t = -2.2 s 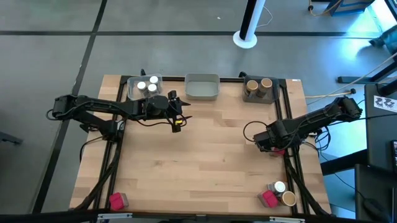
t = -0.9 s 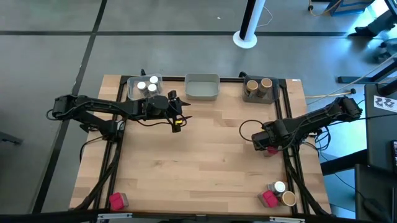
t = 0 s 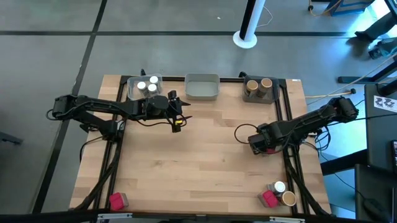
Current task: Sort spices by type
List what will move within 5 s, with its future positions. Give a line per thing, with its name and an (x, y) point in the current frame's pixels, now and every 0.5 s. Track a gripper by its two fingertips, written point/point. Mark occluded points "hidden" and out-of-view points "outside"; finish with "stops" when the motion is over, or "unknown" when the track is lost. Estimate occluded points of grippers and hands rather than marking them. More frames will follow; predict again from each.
red-capped spice jar: (268, 150) (260, 143) (244, 129) (235, 113) (227, 97) (218, 80) (215, 74) (215, 80) (214, 85) (214, 88) (214, 88)
robot's left gripper: (191, 106)/(192, 116) (191, 105)/(192, 116) (191, 105)/(192, 116) (183, 100)/(185, 110) (179, 99)/(182, 109) stops
robot's right gripper: (263, 148)/(271, 144) (256, 145)/(263, 141) (245, 130)/(252, 125) (231, 116)/(237, 110) (227, 102)/(233, 96) (219, 82)/(226, 78) (214, 72)/(221, 69) (212, 80)/(219, 77) (211, 83)/(218, 81) stops

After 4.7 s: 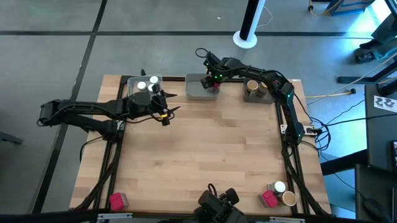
robot's right gripper: (210, 84)/(217, 81) (209, 84)/(218, 80) (209, 83)/(218, 78) (208, 103)/(215, 93) (212, 127)/(217, 115) (216, 142)/(220, 128) (237, 147)/(243, 135) (255, 163)/(262, 151) (270, 181)/(277, 169) (276, 190)/(282, 177) (278, 193)/(282, 179)

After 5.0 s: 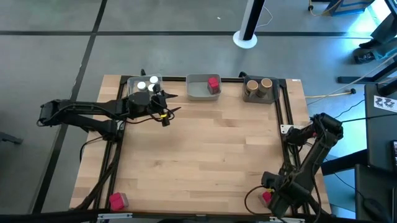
robot's right gripper: (278, 193)/(282, 179) (276, 193)/(280, 179) (279, 192)/(283, 179) (277, 189)/(280, 180) (267, 178)/(270, 169) (246, 156)/(249, 148) (229, 144)/(232, 136) (223, 139)/(227, 132) (217, 140)/(221, 133) stops

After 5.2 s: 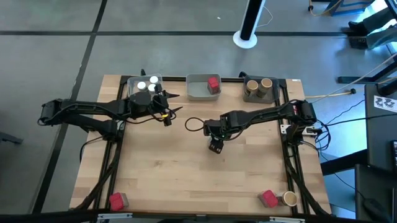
robot's left gripper: (180, 96)/(183, 106) (180, 96)/(183, 106) (187, 107)/(187, 117) (196, 111)/(195, 122) (208, 121)/(208, 131) (217, 130)/(217, 140) (216, 130)/(217, 140) (216, 132)/(216, 142) stops
robot's right gripper: (215, 143)/(220, 134) (219, 144)/(224, 134) (229, 146)/(234, 134) (231, 141)/(236, 130) (230, 133)/(236, 124) stops

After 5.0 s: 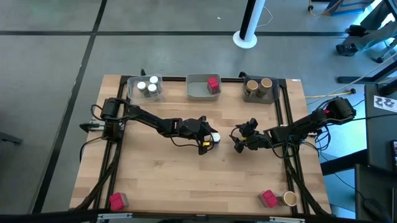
white-capped spice jar: (215, 139) (215, 139) (197, 128) (178, 116) (161, 106) (153, 100) (144, 95) (143, 91) (145, 91) (146, 94) (146, 95)
robot's left gripper: (218, 133)/(218, 143) (218, 134)/(218, 142) (211, 126)/(212, 134) (186, 107)/(190, 114) (158, 97)/(164, 103) (143, 92)/(150, 95) (141, 87)/(148, 90) (142, 84)/(149, 87) (144, 87)/(151, 89) (143, 91)/(150, 93) (143, 90)/(151, 93)

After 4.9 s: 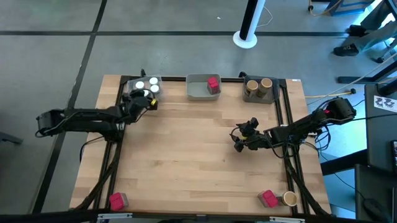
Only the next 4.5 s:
robot's left gripper: (142, 91)/(150, 94) (143, 83)/(152, 87) (161, 92)/(167, 100) (163, 93)/(169, 102) (176, 109)/(178, 126) (190, 136)/(186, 155) (190, 152)/(189, 171) (170, 159)/(175, 174) (135, 180)/(148, 190) (120, 190)/(134, 200)
robot's right gripper: (230, 134)/(236, 125) (230, 134)/(236, 125) (230, 134)/(236, 125) (230, 134)/(236, 125) (230, 134)/(236, 125) (230, 133)/(236, 124) (227, 131)/(233, 121) (223, 133)/(229, 122) (221, 138)/(224, 128) (220, 138)/(224, 128)

